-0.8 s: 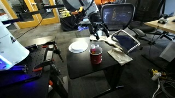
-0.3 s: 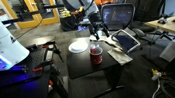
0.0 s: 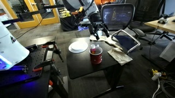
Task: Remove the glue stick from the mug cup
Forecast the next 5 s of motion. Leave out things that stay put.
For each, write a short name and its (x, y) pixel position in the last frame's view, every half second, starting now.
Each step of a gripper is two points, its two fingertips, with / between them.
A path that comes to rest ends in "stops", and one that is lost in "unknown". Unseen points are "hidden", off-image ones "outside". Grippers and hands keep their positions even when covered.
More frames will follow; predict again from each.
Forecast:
glue stick: (94, 52) (94, 52) (94, 52) (94, 52) (94, 52) (94, 52) (93, 52) (93, 52) (95, 48) (97, 43) (101, 34)
gripper: (99, 40)/(108, 37) (98, 41)/(108, 39) (93, 43)/(104, 40) (89, 44)/(101, 42) (88, 45)/(99, 43) (87, 46)/(98, 44) (88, 48)/(95, 46) (91, 47)/(94, 47) (91, 46)/(95, 45) (94, 38)/(98, 36) (97, 28)/(101, 27)

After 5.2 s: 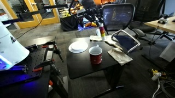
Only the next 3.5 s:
glue stick: (102, 32) (105, 31) (106, 34) (106, 38) (104, 40) (103, 44) (101, 47) (99, 47)
gripper: (99, 26)/(102, 24) (103, 25)/(105, 23) (106, 29)/(108, 27) (107, 34)/(108, 33) (105, 37)/(107, 35) (105, 38)/(110, 34) (105, 37)/(110, 32) unknown

